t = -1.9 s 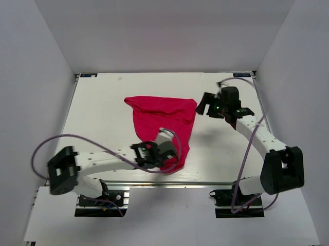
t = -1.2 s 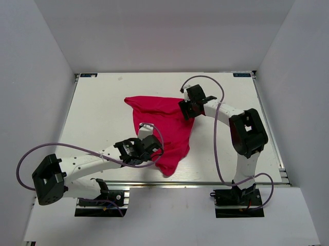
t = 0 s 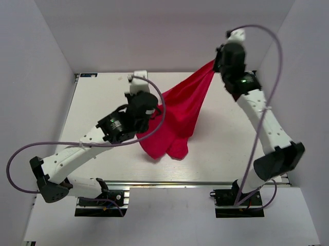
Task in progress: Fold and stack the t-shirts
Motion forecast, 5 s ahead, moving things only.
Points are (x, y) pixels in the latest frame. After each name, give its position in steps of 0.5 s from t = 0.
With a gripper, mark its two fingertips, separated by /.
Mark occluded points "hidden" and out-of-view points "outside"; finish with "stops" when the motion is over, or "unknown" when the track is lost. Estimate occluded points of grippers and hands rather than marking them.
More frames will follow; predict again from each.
red t-shirt: (174, 116) (181, 83) (172, 93) (181, 113) (171, 112) (163, 111) stops
robot's left gripper: (141, 95)/(141, 95) (65, 57)/(65, 57) (47, 35)/(47, 35) (106, 54)/(106, 54) (119, 63)/(119, 63) (120, 71)/(134, 72) (175, 108)/(189, 116) (177, 139)/(189, 148) (180, 145)/(183, 147) (168, 139)/(168, 139) (167, 137)/(167, 137)
robot's right gripper: (218, 60)/(218, 60) (288, 40)/(288, 40) (317, 51)/(317, 51) (255, 66)/(255, 66) (218, 77)/(218, 77) (203, 75)/(217, 75) (218, 96)/(233, 100) (215, 104)/(230, 107) (208, 108)/(222, 109) (199, 115)/(212, 113) (200, 114)/(208, 112)

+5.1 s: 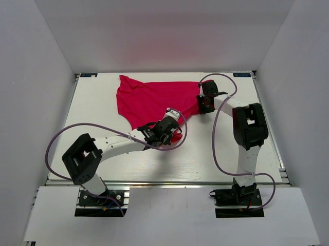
red t-shirt: (162, 109) (164, 100) (165, 92) (158, 87) (155, 98) (160, 111) (166, 124) (165, 122) (165, 122) (167, 122) (169, 122)
robot's left gripper: (167, 136)/(167, 136) (152, 109)/(152, 109) (110, 69)/(110, 69) (85, 47)/(85, 47) (39, 38)/(39, 38) (130, 61)/(130, 61) (133, 79)/(140, 80) (127, 79)/(143, 80) (137, 124)/(151, 124) (135, 128)/(149, 128) (129, 125)/(144, 123)
robot's right gripper: (201, 113)/(205, 112) (207, 101)/(207, 101) (229, 71)/(229, 71) (255, 59)/(255, 59) (285, 63)/(285, 63) (227, 76)/(227, 76) (205, 92)/(212, 91) (207, 99)/(221, 99) (200, 127)/(209, 126) (204, 131)/(204, 131) (222, 131)/(222, 131)

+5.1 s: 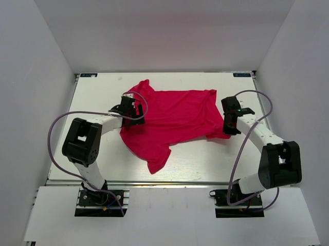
red t-shirt: (169, 121) (171, 123) (171, 125) (172, 126) (172, 126) (172, 125) (171, 123) (170, 120) (168, 117) (170, 114) (176, 112)
robot's left gripper: (127, 124)/(142, 122) (125, 123)/(139, 120) (126, 122)/(141, 120) (128, 116)/(142, 114) (131, 115)/(145, 114) (138, 113)/(138, 113) (133, 97)/(133, 97) (125, 96)/(125, 96) (105, 87)/(105, 87) (122, 82)/(122, 82) (123, 91)/(137, 88)
robot's right gripper: (231, 134)/(231, 134) (243, 140)/(245, 140) (223, 130)/(232, 131) (202, 111)/(210, 111) (203, 111)/(211, 111) (206, 107)/(206, 107) (212, 98)/(212, 98) (219, 93)/(219, 93) (232, 85)/(232, 85) (220, 83)/(220, 83) (204, 92)/(218, 93)

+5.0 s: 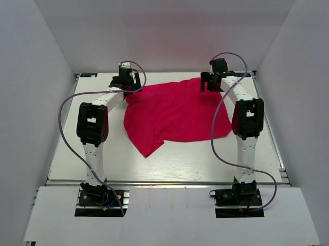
robot's left gripper: (123, 90)/(138, 88) (126, 107)/(141, 106) (139, 146)/(154, 147) (145, 151)/(153, 152) (144, 151)/(149, 151) (136, 144)/(152, 145) (135, 138)/(150, 138) (125, 130)/(136, 128) (128, 127)/(136, 125) (129, 127)/(129, 127) (121, 129)/(121, 129)
robot's right gripper: (203, 91)/(217, 91) (213, 105)/(228, 108) (221, 119)/(235, 124) (219, 120)/(233, 124) (224, 121)/(232, 123) (226, 121)/(226, 121) (228, 113)/(228, 113) (230, 113)/(230, 113) (230, 113)/(230, 113) (230, 113)/(230, 113) (232, 117)/(232, 117)

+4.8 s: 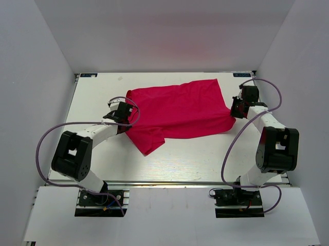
red t-shirt: (177, 113) (177, 114) (179, 117) (179, 118) (179, 118) (179, 118) (180, 118) (186, 107) (228, 117) (235, 131) (235, 133)
robot's left gripper: (122, 128)/(122, 128) (123, 127)/(123, 127) (124, 128)/(124, 128) (123, 126)/(123, 126) (124, 128)/(124, 128) (124, 128)/(124, 128) (124, 127)/(124, 127) (111, 86)/(111, 86) (79, 68)/(79, 68) (119, 95)/(134, 93) (120, 100)/(137, 98)
robot's right gripper: (232, 115)/(232, 115) (229, 120)/(230, 120) (236, 121)/(236, 121) (235, 134)/(240, 136) (229, 130)/(240, 135) (228, 137)/(234, 139) (232, 135)/(232, 135) (250, 87)/(250, 87) (271, 71)/(271, 71) (227, 102)/(235, 105) (227, 116)/(242, 121)

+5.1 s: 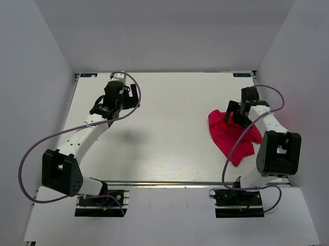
red t-shirt: (235, 133) (221, 131) (192, 130) (180, 129) (179, 129) (182, 118) (185, 103) (166, 98) (177, 113) (176, 127) (177, 120)
robot's left gripper: (121, 100)/(137, 99) (121, 103)/(138, 102) (127, 108)/(143, 107) (141, 119)/(154, 119) (156, 121)/(156, 121) (148, 97)/(148, 97) (110, 54)/(110, 54) (66, 50)/(66, 50) (52, 53)/(52, 53) (122, 69)/(122, 69) (118, 86)/(132, 85)
robot's right gripper: (226, 122)/(242, 127) (224, 127)/(224, 127) (178, 115)/(178, 115) (177, 126)/(189, 122) (188, 151)/(199, 149) (197, 131)/(197, 131) (237, 82)/(237, 82) (266, 60)/(266, 60) (290, 52)/(290, 52) (218, 58)/(218, 58) (197, 80)/(211, 76)

